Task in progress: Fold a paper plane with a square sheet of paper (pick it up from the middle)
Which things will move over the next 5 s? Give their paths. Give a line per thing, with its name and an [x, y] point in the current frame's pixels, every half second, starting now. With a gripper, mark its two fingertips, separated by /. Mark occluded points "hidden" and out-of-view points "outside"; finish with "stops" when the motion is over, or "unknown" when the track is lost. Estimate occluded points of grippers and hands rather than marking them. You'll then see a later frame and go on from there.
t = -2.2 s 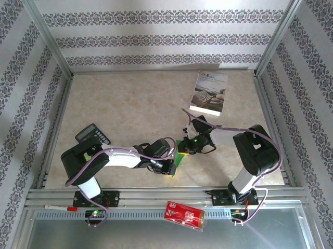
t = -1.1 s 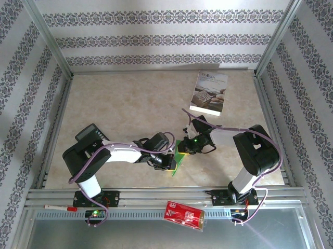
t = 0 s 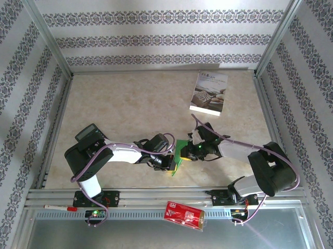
robot's right gripper: [180, 157]/[181, 157] [177, 161]/[178, 161] [177, 161]/[178, 161] [180, 154]/[181, 155] [185, 148]/[186, 148] [192, 134]/[193, 135] [184, 150]/[184, 151] [178, 160]/[179, 161] [179, 161]/[179, 161] [185, 151]/[185, 151] [194, 140]/[194, 140]

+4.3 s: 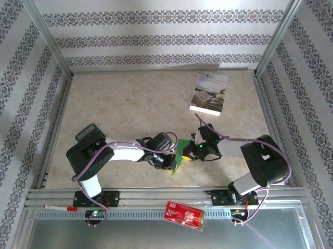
green folded paper: [181, 153] [180, 151] [180, 150] [178, 150] [178, 150] [182, 151] [175, 145] [178, 148] [180, 148] [179, 146] [176, 141]
robot's left gripper: [175, 169]/[175, 169] [175, 169]/[175, 169] [174, 166]/[176, 167] [151, 149]/[157, 148] [149, 150]/[155, 148] [149, 150]/[155, 149] [150, 151]/[157, 148] [158, 153]/[166, 150] [172, 150]/[177, 148] [176, 148]/[176, 148] [166, 142]/[166, 142]
robot's right gripper: [182, 156]/[182, 156] [189, 146]/[189, 146] [197, 133]/[199, 134] [179, 146]/[191, 147] [178, 147]/[191, 147] [184, 147]/[188, 148] [179, 142]/[179, 142] [185, 147]/[185, 147] [185, 147]/[185, 147] [185, 147]/[185, 147] [186, 143]/[186, 143]

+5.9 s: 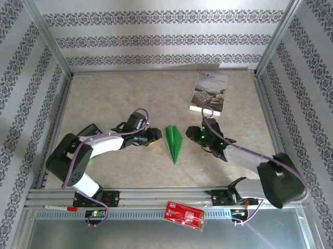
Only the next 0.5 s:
robot's left gripper: [157, 140]/[162, 137] [105, 112]/[124, 107]
robot's right gripper: [188, 131]/[191, 133] [220, 112]/[238, 118]

